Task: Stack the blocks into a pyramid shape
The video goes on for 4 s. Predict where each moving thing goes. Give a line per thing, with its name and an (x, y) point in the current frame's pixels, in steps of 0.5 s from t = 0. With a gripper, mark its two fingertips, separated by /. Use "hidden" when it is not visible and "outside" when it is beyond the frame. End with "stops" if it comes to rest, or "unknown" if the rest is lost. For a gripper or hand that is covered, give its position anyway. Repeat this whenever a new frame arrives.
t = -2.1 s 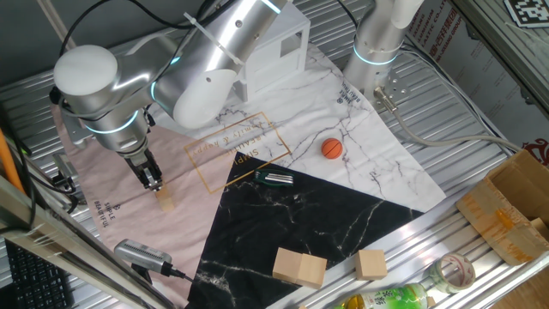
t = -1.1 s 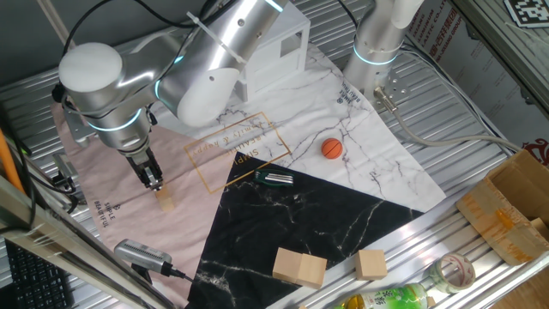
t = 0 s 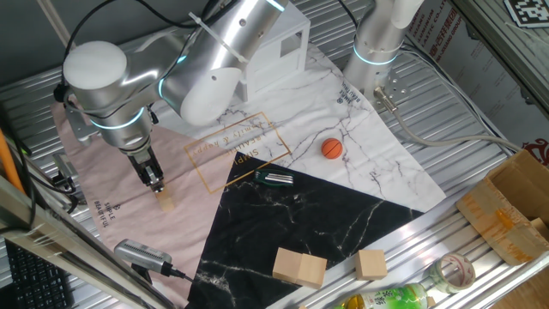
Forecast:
gripper: (158, 188)/(152, 176) (159, 190)/(150, 174) (160, 183)/(150, 166) (173, 170)/(163, 153) (208, 148)/(201, 136) (220, 135)/(219, 134) stops

